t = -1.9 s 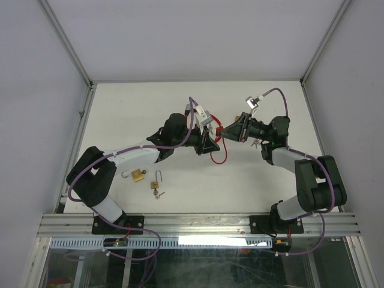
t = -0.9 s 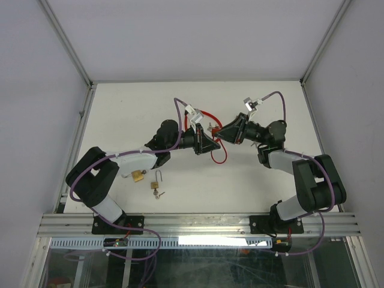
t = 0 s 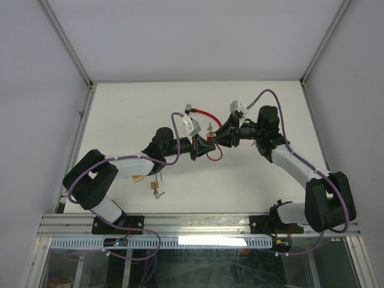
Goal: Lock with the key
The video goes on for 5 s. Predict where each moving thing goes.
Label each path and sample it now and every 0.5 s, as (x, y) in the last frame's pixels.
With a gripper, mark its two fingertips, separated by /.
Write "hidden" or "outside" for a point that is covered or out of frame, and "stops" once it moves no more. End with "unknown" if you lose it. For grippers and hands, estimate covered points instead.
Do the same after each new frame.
small red cable padlock: (214, 148) (211, 147) (208, 149) (208, 151) (208, 150) (208, 151) (209, 153) (209, 155) (209, 156) (210, 157) (210, 163)
small silver key: (211, 134) (209, 133) (209, 136) (210, 138) (210, 137) (211, 137) (212, 139) (212, 142) (213, 143) (214, 144) (216, 152)
robot's left gripper: (215, 146)/(215, 147) (213, 146)/(213, 147) (208, 150)/(208, 150) (209, 150)/(209, 151) (209, 150)/(209, 151) (209, 150)/(209, 151) (210, 154)/(210, 155) (210, 155)/(210, 156) (210, 156)/(211, 156) (211, 159)/(211, 160) (213, 168)/(213, 168)
robot's right gripper: (210, 139)/(210, 136) (214, 144)/(215, 135) (221, 135)/(223, 126) (208, 139)/(212, 134) (209, 138)/(211, 135) (210, 137)/(210, 136) (213, 141)/(214, 139) (213, 136)/(215, 133) (211, 141)/(212, 138) (213, 144)/(213, 144) (217, 155)/(217, 155)

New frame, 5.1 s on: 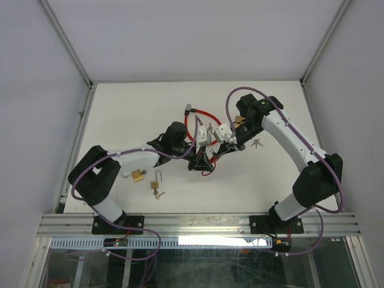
robot's right gripper: (218, 156)/(218, 156) (224, 157)/(220, 151) (222, 157)/(218, 149) (219, 154)/(216, 149) (218, 154)/(217, 154) (221, 160)/(221, 160) (223, 161)/(223, 160) (230, 156)/(225, 144) (225, 160)/(222, 153) (223, 159)/(221, 155) (222, 156)/(221, 156)

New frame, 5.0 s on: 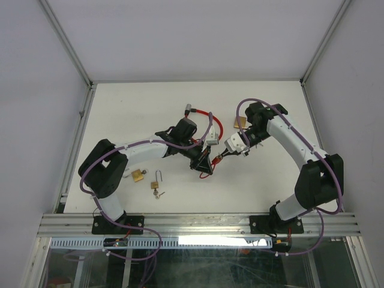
robot's left gripper: (213, 173)/(213, 174) (214, 175)/(214, 176) (213, 176)/(213, 177) (213, 176)/(213, 177) (213, 177)/(213, 177) (213, 177)/(213, 177) (215, 172)/(215, 173) (214, 166)/(214, 166) (211, 169)/(212, 169) (214, 168)/(214, 168) (212, 164)/(212, 165)
robot's right gripper: (222, 156)/(221, 156) (224, 158)/(223, 157) (225, 161)/(222, 154) (222, 162)/(219, 159) (221, 161)/(220, 160) (222, 160)/(221, 160) (224, 154)/(224, 154) (222, 150)/(222, 150) (223, 155)/(223, 155) (225, 153)/(225, 152) (231, 150)/(231, 150)

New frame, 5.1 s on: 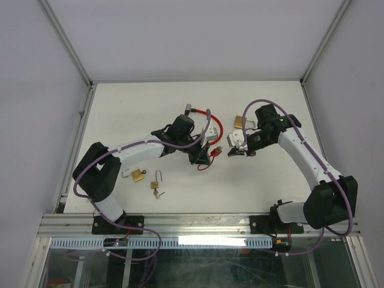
small red cable padlock: (211, 158) (210, 161) (211, 166) (211, 166) (217, 159) (213, 163) (210, 166) (210, 167) (211, 167) stops
small silver key: (220, 148) (220, 152) (222, 157) (223, 157) (228, 150) (224, 154) (222, 157) stops
robot's left gripper: (211, 164)/(211, 164) (211, 168)/(211, 169) (211, 172)/(211, 173) (211, 173)/(211, 173) (217, 163)/(217, 164) (210, 172)/(210, 172) (210, 171)/(210, 172) (210, 172)/(211, 173) (210, 172)/(210, 173) (204, 166)/(209, 180) (209, 155)/(217, 170)
robot's right gripper: (228, 155)/(228, 155) (232, 154)/(230, 145) (222, 159)/(220, 153) (221, 158)/(221, 157) (228, 149)/(228, 149) (234, 145)/(234, 145) (227, 157)/(226, 150) (221, 159)/(219, 154) stops

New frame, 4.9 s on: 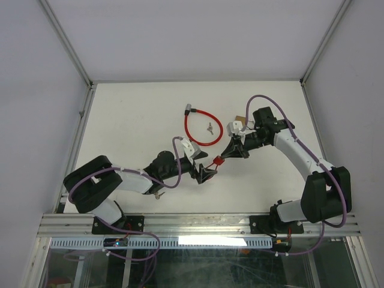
small red cable padlock: (214, 166) (213, 167) (212, 167) (210, 168) (205, 172) (205, 171) (204, 168) stops
small silver key: (224, 157) (224, 157) (224, 158) (225, 163) (221, 168) (221, 168) (220, 164) stops
robot's left gripper: (208, 155)/(217, 171) (215, 160)/(220, 169) (219, 168)/(219, 169) (214, 170)/(215, 170) (210, 175)/(210, 176) (210, 174)/(210, 175) (208, 171)/(208, 172) (203, 169)/(203, 170) (205, 171)/(206, 171) stops
robot's right gripper: (221, 156)/(221, 156) (221, 156)/(221, 156) (222, 159)/(222, 156) (232, 170)/(227, 149) (224, 172)/(222, 162) (221, 169)/(220, 166) (220, 164)/(220, 164) (223, 162)/(223, 162) (220, 175)/(215, 155) (215, 177)/(211, 167) (218, 165)/(217, 165)

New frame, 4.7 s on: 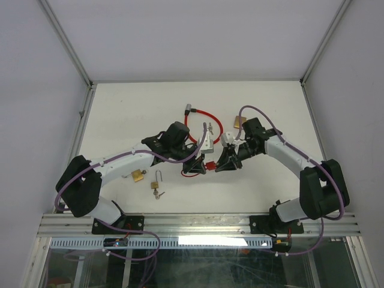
small red cable padlock: (201, 169) (203, 164) (199, 163) (195, 162) (192, 161) (194, 161) (194, 161) (195, 161) (195, 161) stops
small silver key: (218, 164) (219, 160) (215, 158) (211, 155) (209, 154) (211, 155) (212, 155) stops
robot's left gripper: (206, 172)/(206, 173) (207, 167)/(207, 168) (204, 162)/(204, 163) (195, 162)/(195, 163) (197, 162)/(197, 163) (198, 164)/(199, 164) (199, 164)/(199, 164) (199, 164)/(199, 165) (199, 164)/(200, 165) stops
robot's right gripper: (215, 170)/(214, 168) (219, 162)/(219, 162) (221, 157)/(221, 156) (221, 160)/(219, 148) (211, 165)/(210, 154) (211, 163)/(210, 155) (211, 160)/(210, 153) (211, 157)/(211, 156) (211, 159)/(211, 155) (212, 157)/(212, 157) (214, 156)/(214, 156)

